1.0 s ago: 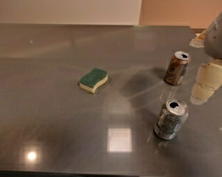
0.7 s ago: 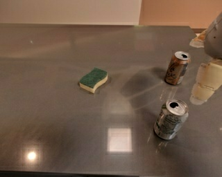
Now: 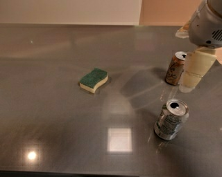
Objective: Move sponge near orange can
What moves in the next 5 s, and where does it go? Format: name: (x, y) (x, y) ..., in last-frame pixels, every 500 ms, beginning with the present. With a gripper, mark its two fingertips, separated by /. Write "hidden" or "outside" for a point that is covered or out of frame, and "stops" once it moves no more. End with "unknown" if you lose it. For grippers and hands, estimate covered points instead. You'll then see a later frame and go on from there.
robot gripper: (185, 90)/(179, 35) (168, 77)/(158, 30) (151, 64)/(137, 24) (143, 70)/(127, 33) (136, 76)/(117, 41) (128, 80)/(109, 48) (121, 82)/(102, 51) (114, 84)/(97, 54) (108, 86)/(94, 57) (104, 86)/(94, 68) (103, 85)/(96, 71)

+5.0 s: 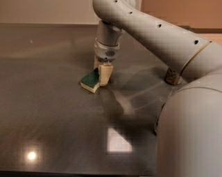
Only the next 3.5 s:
green and yellow sponge: (95, 80) (104, 71) (119, 64) (131, 61) (138, 59) (143, 60) (145, 65) (146, 71)
robot gripper: (103, 85)/(96, 71) (113, 75)/(106, 61) (128, 68)/(120, 54) (139, 66)/(133, 52) (145, 65)/(142, 50) (147, 65)/(147, 50) (148, 68)/(151, 52) (149, 72)/(154, 55)

